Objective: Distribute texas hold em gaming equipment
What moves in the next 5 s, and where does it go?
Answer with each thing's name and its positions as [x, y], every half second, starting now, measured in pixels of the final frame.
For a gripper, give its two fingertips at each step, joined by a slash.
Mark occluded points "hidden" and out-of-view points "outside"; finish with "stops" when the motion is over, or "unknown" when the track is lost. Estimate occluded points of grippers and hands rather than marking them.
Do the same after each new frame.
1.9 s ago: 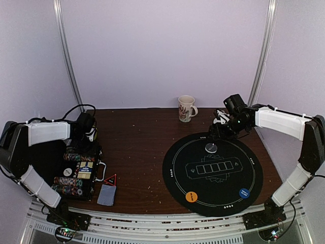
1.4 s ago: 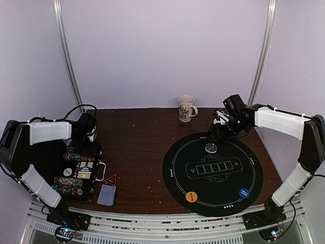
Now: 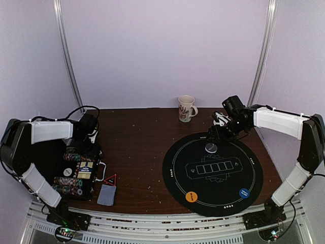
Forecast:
red poker chip stack: [91, 159] [91, 159] [91, 159] hidden hidden [154, 125] hidden hidden hidden hidden hidden
red poker chip: [93, 159] [93, 159] [93, 159] hidden hidden [156, 125] hidden hidden hidden hidden hidden
left gripper: [88, 158]/[97, 157] [88, 158]/[96, 157] [87, 159]/[95, 158] [90, 147]/[96, 145] [104, 127]/[108, 123] [154, 129]/[157, 121] [160, 126]/[162, 119] [163, 126]/[165, 119] [168, 133]/[170, 126] [175, 145]/[177, 139] [180, 153]/[181, 147]
right gripper: [212, 142]/[208, 135] [212, 142]/[208, 135] [212, 142]/[208, 136] [210, 141]/[205, 134] [202, 139]/[195, 133] [180, 143]/[170, 138] [169, 138]/[158, 133] [167, 135]/[157, 130] [171, 138]/[163, 133] [179, 148]/[171, 142] [184, 156]/[177, 149]

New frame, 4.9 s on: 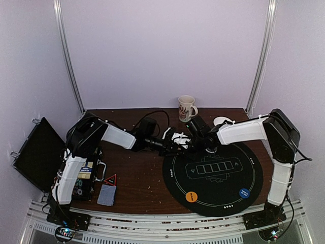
red poker chip stack: hidden hidden [179, 148] [181, 147] [185, 145] [173, 175] [170, 180] [170, 180] [170, 179] [172, 181] [172, 181]
left gripper: [180, 154]/[181, 147] [179, 153]/[181, 146] [178, 151]/[180, 145] [170, 146]/[173, 140] [165, 140]/[168, 137] [149, 139]/[152, 136] [146, 138]/[149, 135] [144, 136]/[147, 133] [141, 135]/[144, 132] [139, 134]/[142, 132] [136, 134]/[140, 131]
right gripper: [184, 156]/[177, 149] [185, 155]/[177, 148] [185, 154]/[178, 146] [185, 152]/[180, 144] [186, 150]/[183, 142] [176, 180]/[171, 172] [173, 185]/[168, 177] [173, 184]/[168, 176] [172, 184]/[168, 176] [173, 186]/[167, 178] [175, 182]/[167, 173]

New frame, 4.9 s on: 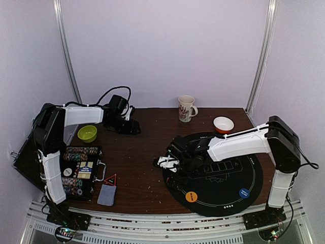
left gripper: [138, 134]/[141, 132] [133, 133]/[137, 129] [129, 132]/[133, 127] [127, 133]/[131, 129] [127, 134]/[131, 130] [121, 130]/[125, 125] [111, 134]/[116, 130] [90, 157]/[97, 155] [68, 180]/[78, 179] [68, 187]/[80, 185] [70, 189]/[84, 188]
right gripper: [175, 188]/[166, 179] [175, 167]/[168, 159] [176, 150]/[170, 142] [176, 150]/[172, 143] [176, 157]/[170, 150] [170, 171]/[164, 164] [164, 170]/[157, 161] [167, 151]/[159, 141] [188, 156]/[177, 147] [188, 160]/[178, 150] [188, 161]/[177, 151]

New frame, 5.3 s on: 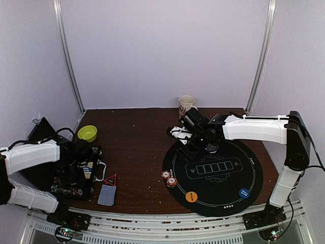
right gripper: [188, 162]/[177, 152] [189, 163]/[178, 153] [190, 164]/[179, 155] [190, 166]/[179, 156] [190, 166]/[179, 157] [191, 168]/[179, 158] [192, 170]/[180, 161] [192, 172]/[180, 164] stops

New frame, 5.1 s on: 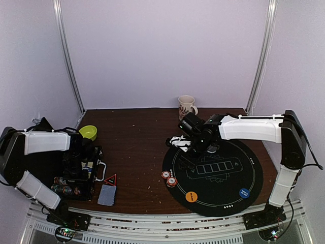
black poker chip stack: [77, 191] [90, 154] [127, 136] [164, 145] [172, 152] [173, 153] hidden hidden hidden hidden hidden
left gripper: [73, 191]/[83, 191] [86, 156]/[94, 154] [123, 138]/[130, 134] [162, 147]/[166, 142] [171, 154]/[174, 149] stops
right gripper: [193, 171]/[180, 166] [191, 159]/[179, 153] [189, 145]/[176, 138] [189, 142]/[177, 135] [186, 153]/[175, 145] [185, 155]/[174, 147] [182, 157]/[172, 148] [180, 158]/[170, 150] [179, 158]/[170, 150] stops

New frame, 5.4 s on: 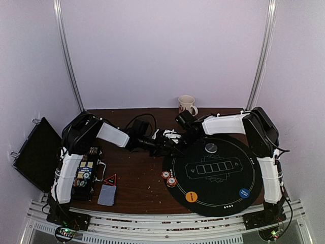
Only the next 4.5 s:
black poker chip stack: hidden hidden [176, 154] [183, 155] [201, 165] [217, 186] [225, 197] [228, 198] stops
left gripper: [170, 155]/[174, 147] [163, 151]/[167, 144] [153, 148]/[158, 142] [144, 145]/[149, 139] [138, 144]/[144, 140] [133, 143]/[139, 141] [130, 140]/[136, 137] [130, 138]/[135, 136] stops
right gripper: [176, 157]/[172, 151] [176, 157]/[172, 151] [177, 157]/[173, 151] [185, 158]/[180, 152] [204, 167]/[198, 162] [221, 188]/[214, 184] [229, 199]/[222, 195] [232, 201]/[224, 199] [234, 203]/[224, 202] [230, 188]/[217, 190]

